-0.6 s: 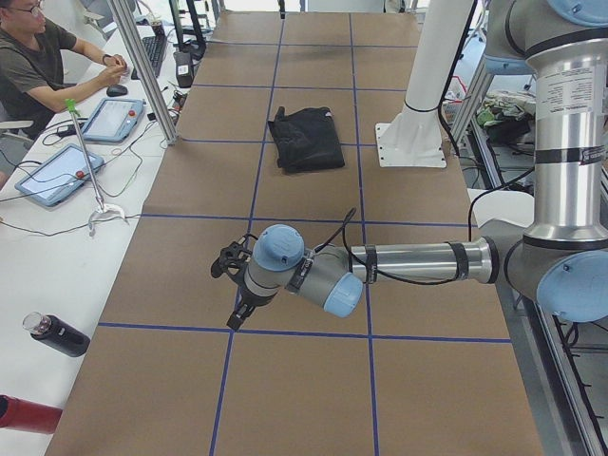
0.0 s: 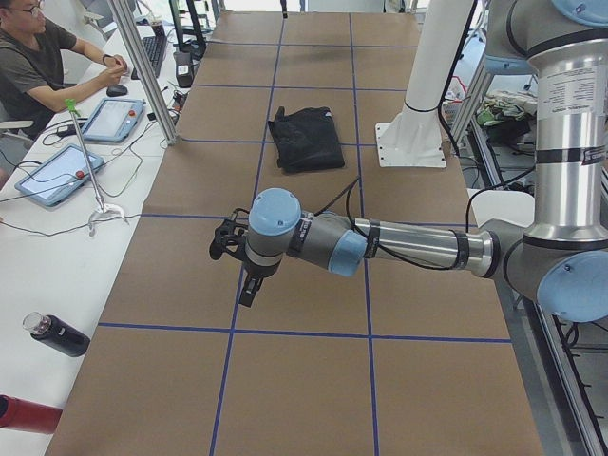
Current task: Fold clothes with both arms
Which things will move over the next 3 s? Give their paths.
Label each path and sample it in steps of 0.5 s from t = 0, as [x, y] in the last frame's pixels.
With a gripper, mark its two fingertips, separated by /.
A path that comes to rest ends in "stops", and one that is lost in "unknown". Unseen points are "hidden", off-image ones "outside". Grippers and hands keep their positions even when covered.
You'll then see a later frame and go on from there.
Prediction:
robot's left gripper: [248, 299]/[262, 268] [253, 299]/[267, 268] [257, 282]/[272, 251] [259, 291]/[273, 260] stops

